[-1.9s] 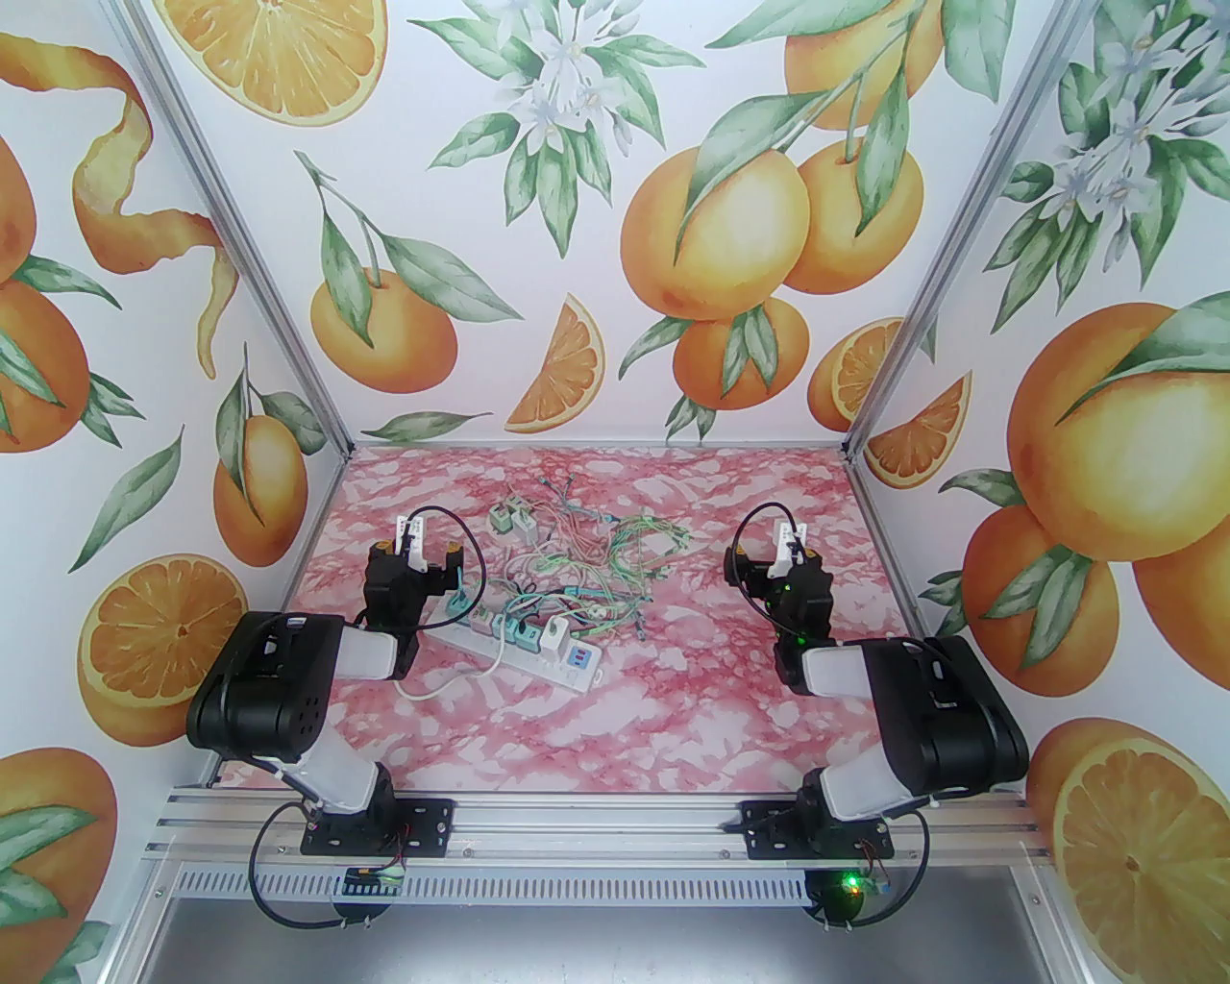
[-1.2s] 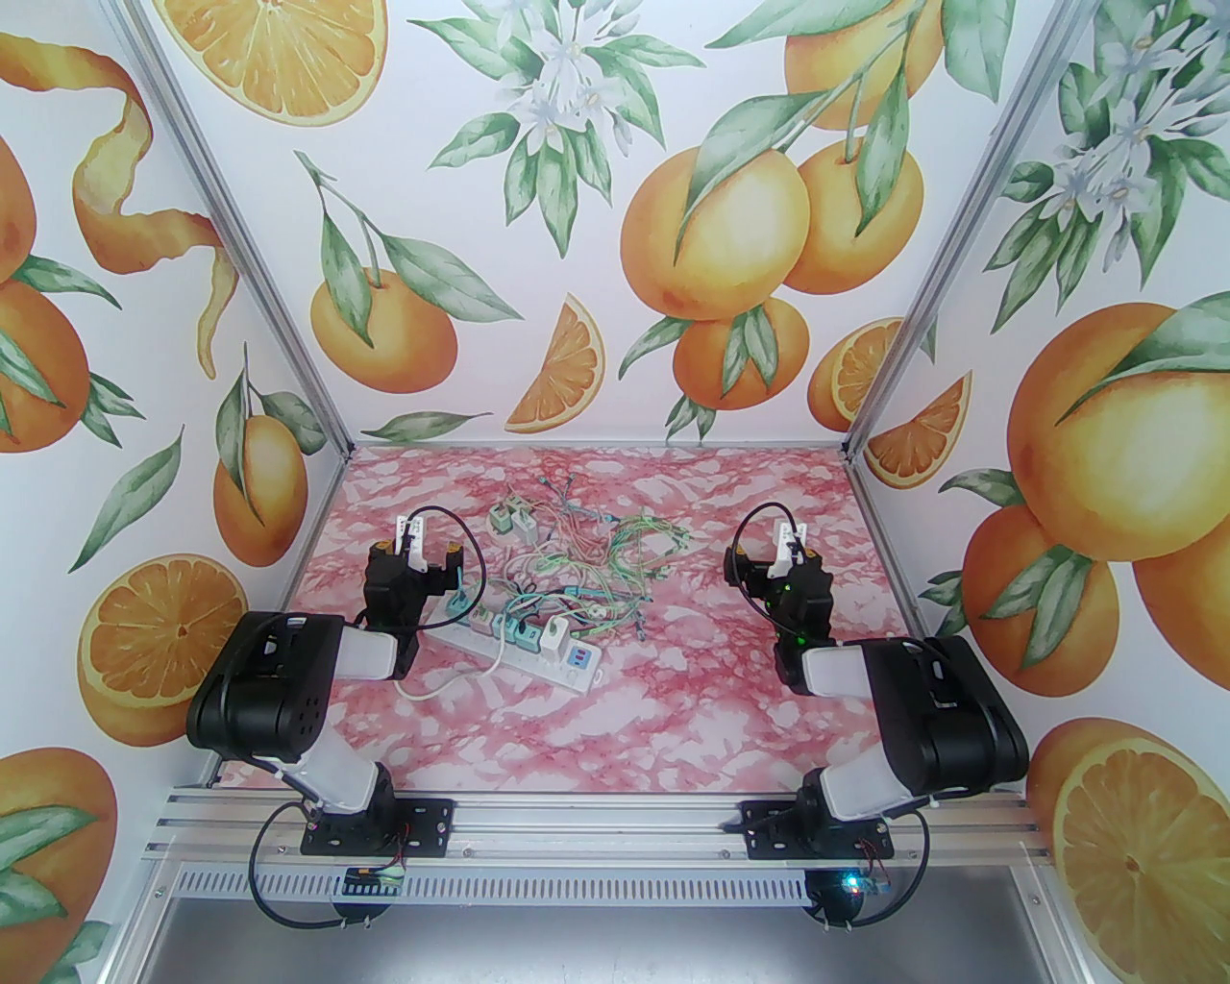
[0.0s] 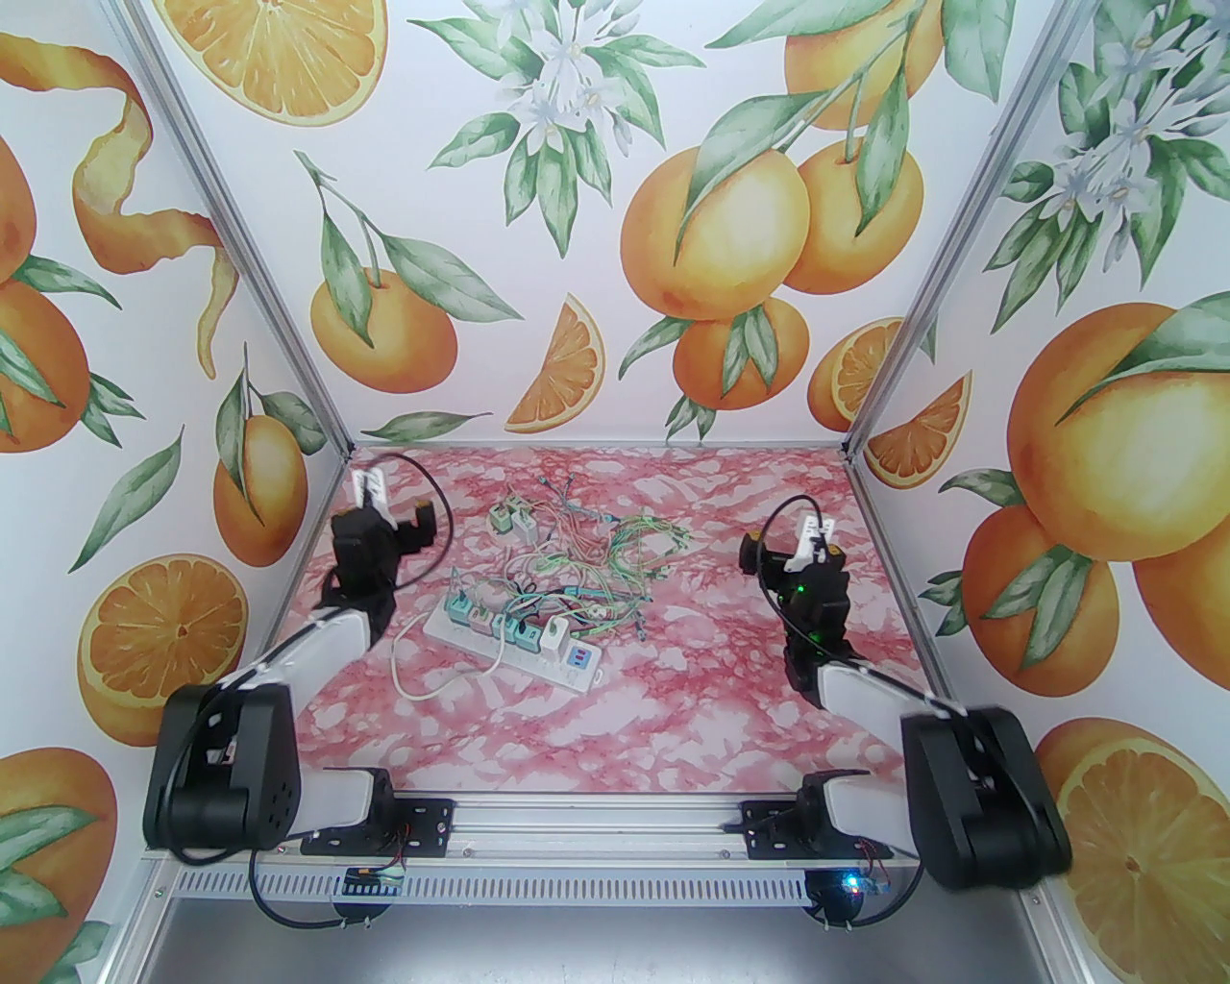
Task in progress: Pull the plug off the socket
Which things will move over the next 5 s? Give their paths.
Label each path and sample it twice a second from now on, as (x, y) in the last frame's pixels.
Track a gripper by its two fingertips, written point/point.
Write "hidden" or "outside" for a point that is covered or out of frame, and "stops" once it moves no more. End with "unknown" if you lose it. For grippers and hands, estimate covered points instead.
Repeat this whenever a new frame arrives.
white power strip: (513, 646) (513, 646) (513, 646) (513, 646) (513, 646) (538, 626) (559, 607) (561, 602) (561, 602) (563, 598) (571, 590)
teal plug: (459, 607) (459, 607) (459, 607) (459, 607) (459, 607) (481, 604) (498, 602) (509, 598) (509, 598) (514, 602) (537, 607)
pink plug: (482, 617) (482, 617) (482, 617) (482, 617) (482, 617) (505, 609) (527, 599) (534, 592) (534, 592) (537, 593) (555, 591)
teal plug: (505, 627) (505, 627) (505, 627) (505, 627) (505, 627) (530, 611) (552, 594) (557, 586) (557, 586) (560, 585) (572, 575)
tangle of pastel cables: (580, 555) (580, 555) (580, 555) (580, 555) (580, 555) (581, 542) (581, 528) (578, 521) (578, 521) (575, 518) (568, 512)
left gripper: (342, 509)/(423, 502) (319, 536)/(379, 525) (351, 611)/(395, 600) (385, 637)/(412, 617) (406, 640)/(426, 617) (450, 643)/(468, 620) (490, 639)/(506, 615) (484, 625)/(501, 602) (442, 610)/(463, 592) (463, 610)/(480, 595) (492, 620)/(506, 603)
right gripper: (751, 536)/(836, 550) (776, 536)/(846, 540) (679, 571)/(740, 570) (605, 642)/(645, 624) (584, 685)/(608, 665) (611, 658)/(630, 642) (634, 621)/(650, 607) (634, 602)/(650, 589) (626, 603)/(645, 590) (619, 599)/(636, 585) (626, 567)/(642, 554)

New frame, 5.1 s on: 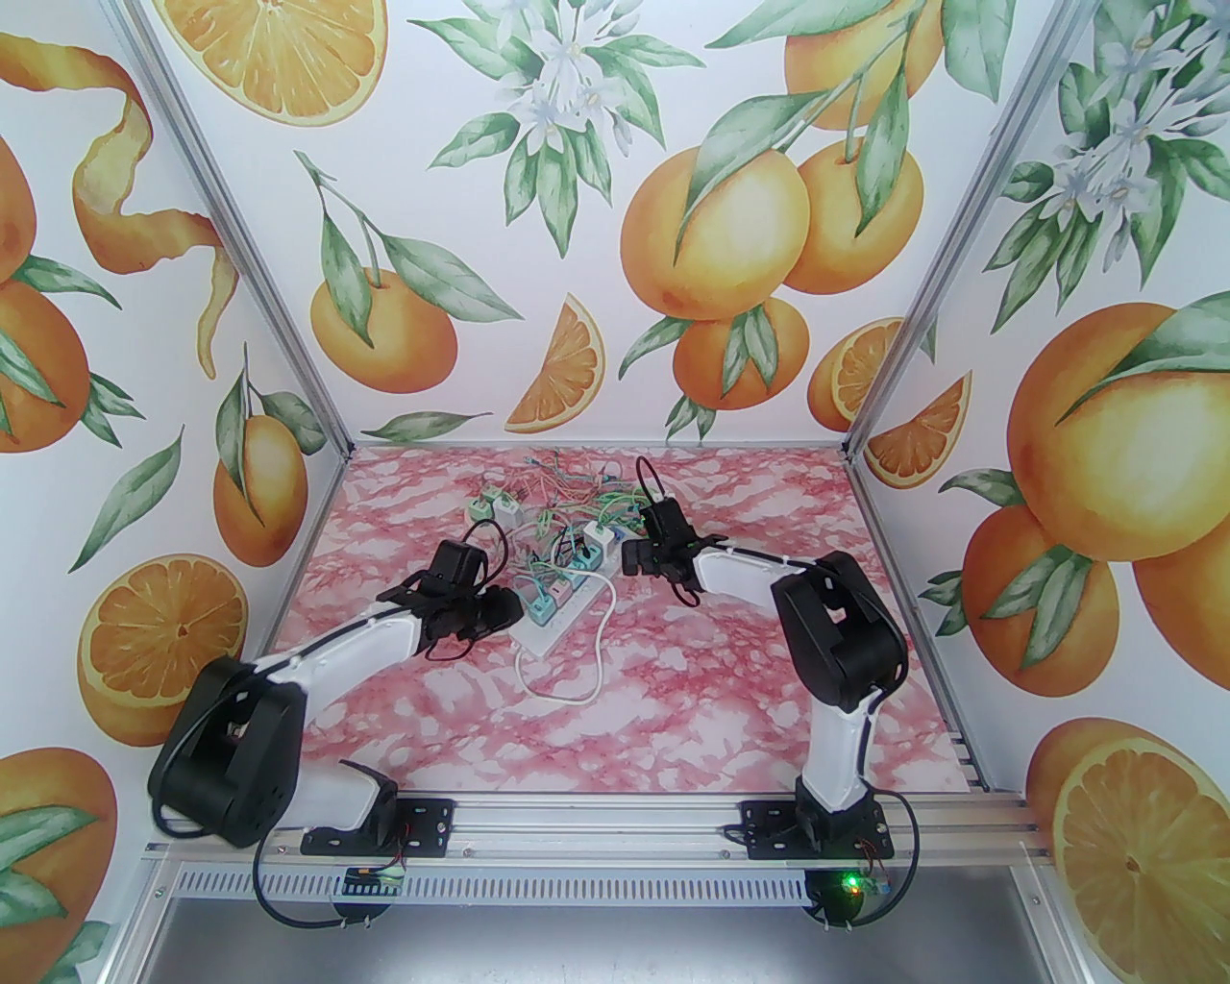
left gripper: (498, 623)/(511, 605) (472, 621)/(499, 613) (494, 624)/(536, 632) (518, 602)/(558, 616) (517, 597)/(558, 612) (509, 596)/(552, 611) (513, 600)/(552, 615) (515, 600)/(552, 615) (523, 600)/(555, 615) (531, 601)/(561, 616) (539, 603)/(567, 617)
right gripper: (628, 559)/(644, 546) (642, 561)/(664, 551) (651, 574)/(678, 566) (645, 597)/(674, 589) (644, 602)/(673, 594) (644, 602)/(673, 594) (644, 602)/(673, 594) (644, 602)/(673, 594) (644, 602)/(673, 594) (642, 590)/(666, 576) (640, 579)/(660, 559)

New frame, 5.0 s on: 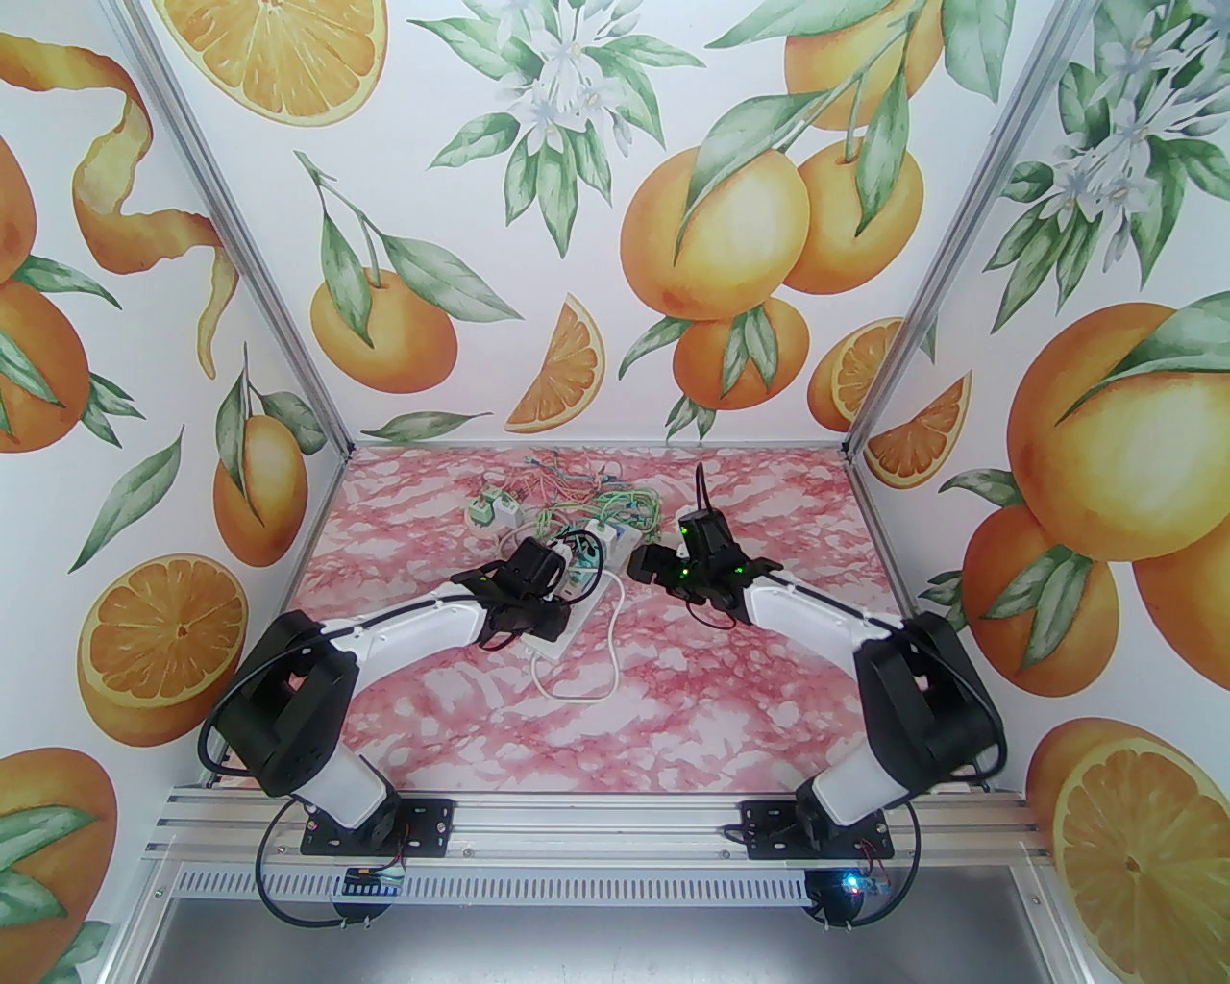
left gripper: (540, 603)/(567, 617) (554, 602)/(581, 615) (557, 602)/(582, 613) (559, 602)/(584, 613) (559, 602)/(584, 613) (559, 602)/(584, 613) (540, 591)/(565, 602) (502, 590)/(526, 596) (453, 608)/(476, 601) (430, 619)/(452, 603) (430, 615)/(454, 595)
right gripper: (640, 578)/(659, 557) (631, 585)/(648, 556) (615, 595)/(631, 562) (613, 596)/(628, 563) (612, 595)/(627, 564) (611, 594)/(625, 565) (611, 594)/(625, 565) (616, 592)/(630, 564) (627, 588)/(642, 561) (640, 589)/(656, 562) (651, 594)/(666, 567)

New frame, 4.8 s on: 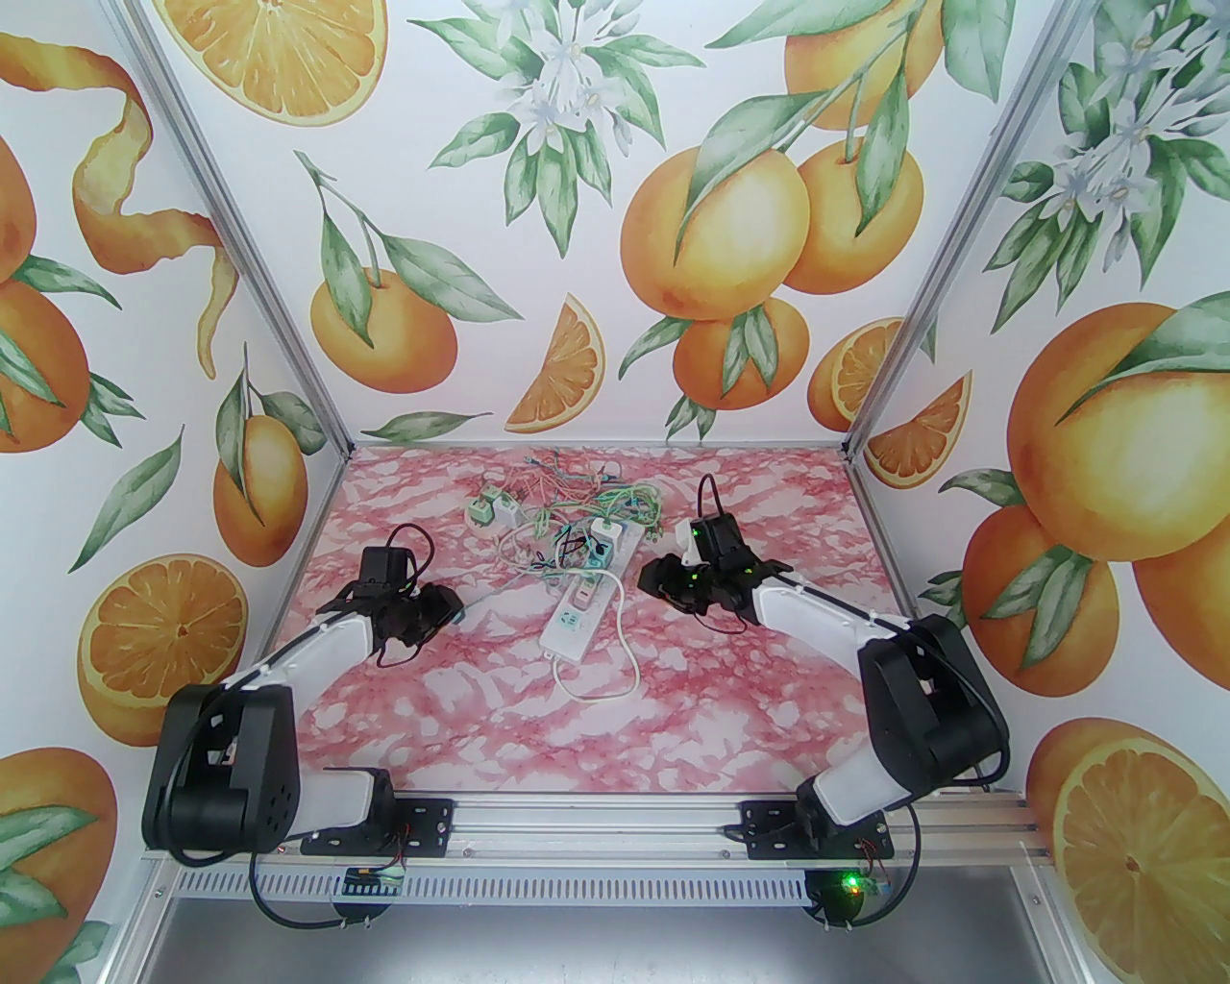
teal plug: (450, 611) (465, 607) hidden hidden hidden hidden hidden hidden hidden hidden (475, 603)
left gripper: (434, 621)/(455, 603) (425, 608)/(453, 584) (450, 603)/(484, 587) (499, 602)/(538, 604) (540, 594)/(580, 605) (562, 587)/(596, 600) (566, 586)/(595, 599) (567, 586)/(594, 598) (561, 580)/(587, 591) (553, 572)/(578, 584) (517, 567)/(542, 577)
right gripper: (650, 592)/(665, 565) (652, 596)/(668, 569) (653, 598)/(669, 571) (653, 598)/(669, 571) (653, 598)/(669, 571) (647, 597)/(662, 570) (634, 593)/(648, 566) (620, 587)/(633, 560) stops

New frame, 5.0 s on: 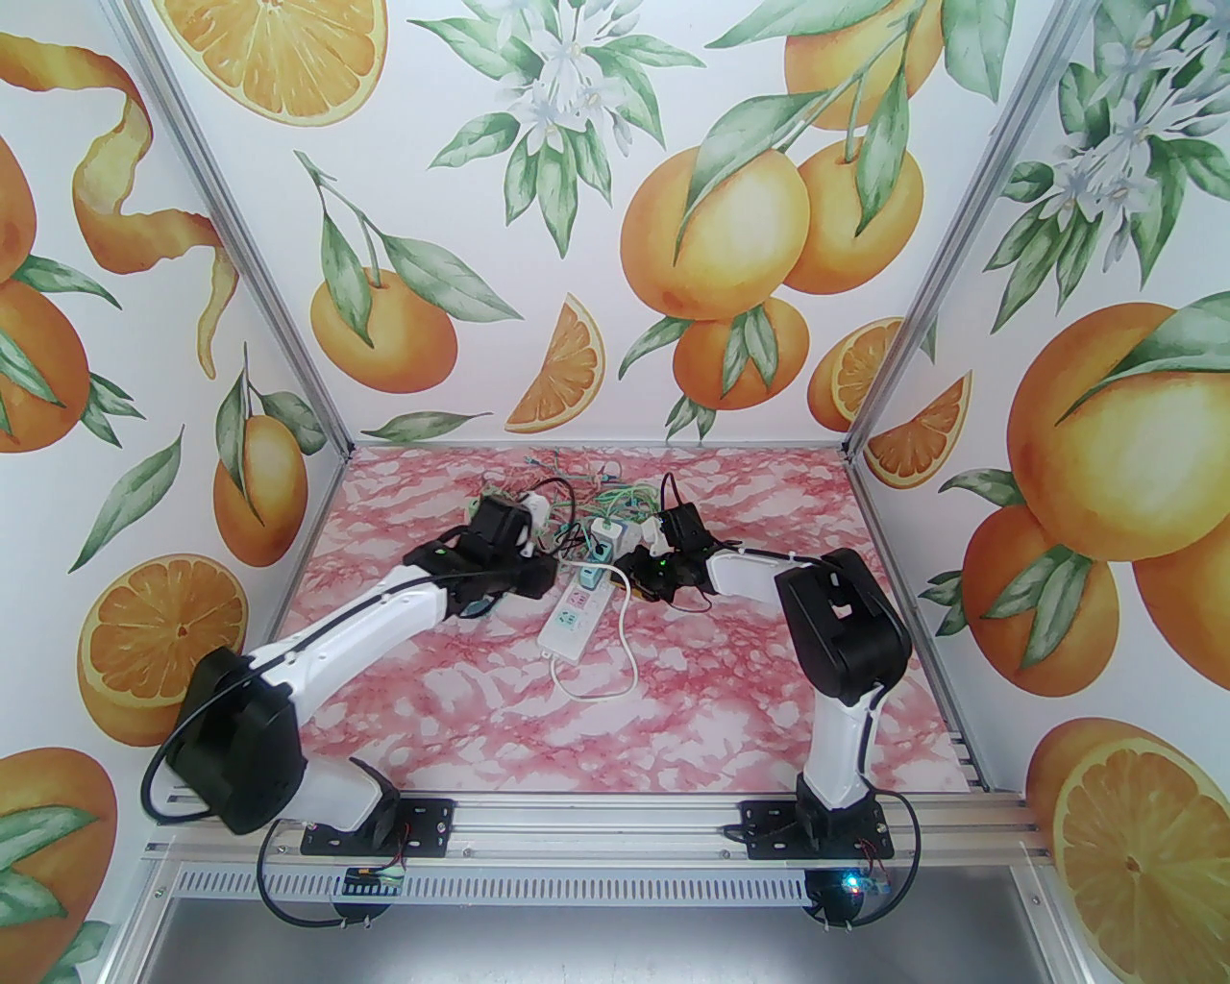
left gripper: (517, 567)/(542, 577) (452, 582)/(477, 584) (459, 625)/(484, 627) (461, 610)/(496, 614) (469, 595)/(511, 601) (499, 580)/(539, 587) (528, 565)/(567, 573) (559, 561)/(594, 571) (571, 565)/(603, 577) stops
right gripper: (615, 584)/(628, 557) (617, 586)/(630, 559) (627, 594)/(640, 565) (630, 595)/(644, 566) (628, 599)/(643, 570) (606, 614)/(621, 586) (584, 630)/(599, 601) (600, 632)/(615, 603) (627, 602)/(642, 575) (623, 584)/(638, 557) (615, 581)/(630, 556)

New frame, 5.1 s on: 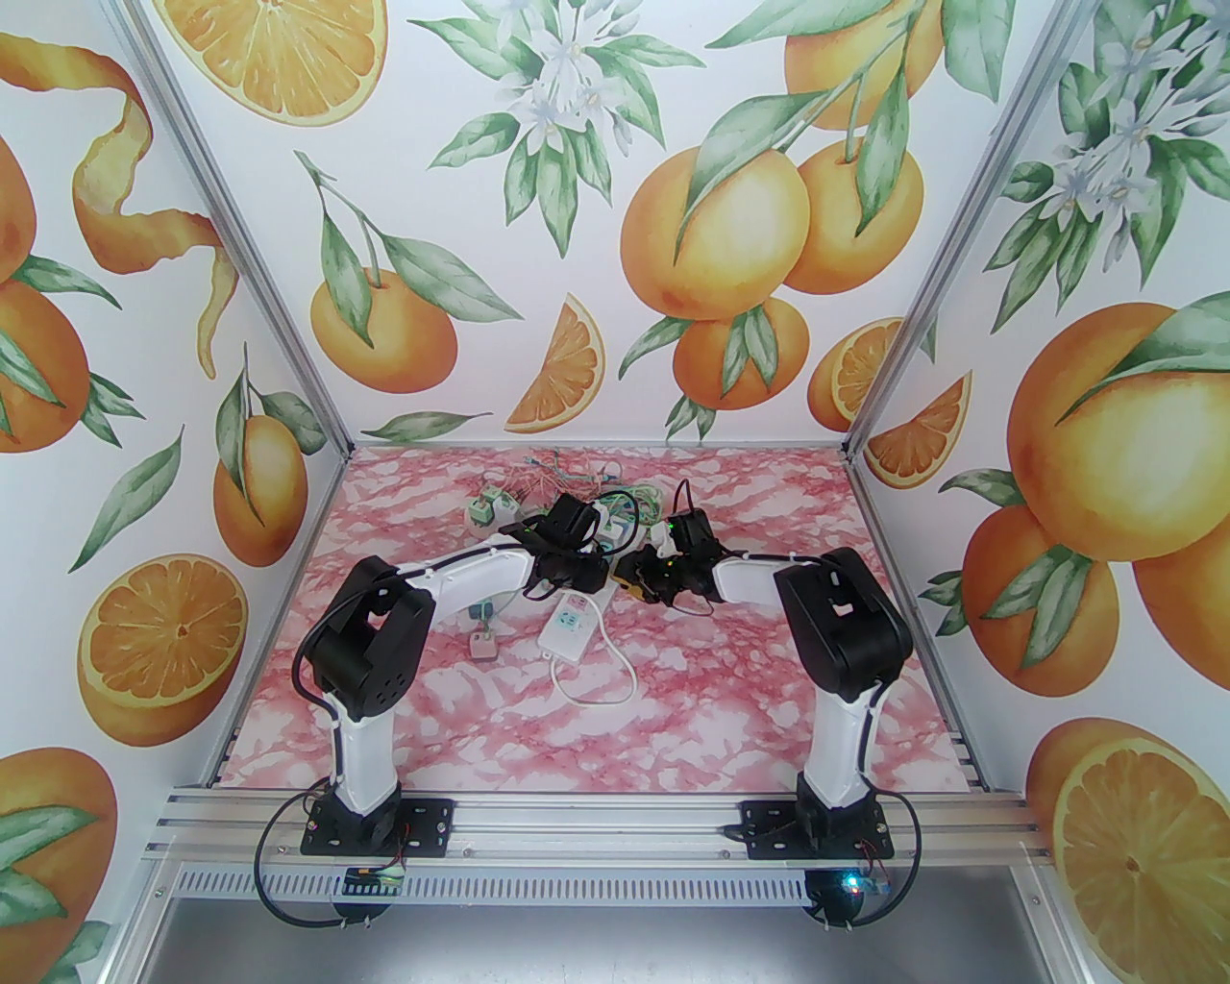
left gripper: (578, 565)/(603, 578) (576, 564)/(601, 576) (577, 561)/(602, 572) (577, 548)/(602, 559) (582, 520)/(606, 531) (600, 479)/(623, 490) (626, 518)/(649, 530) (653, 558)/(676, 570) (671, 582)/(700, 598) (647, 549)/(684, 564) (585, 537)/(622, 549)
right gripper: (613, 580)/(628, 555) (613, 580)/(627, 554) (613, 580)/(627, 553) (622, 576)/(636, 549) (651, 565)/(668, 538) (703, 550)/(723, 525) (728, 557)/(748, 533) (752, 564)/(774, 541) (766, 569)/(789, 546) (747, 566)/(768, 543) (697, 553)/(717, 528)

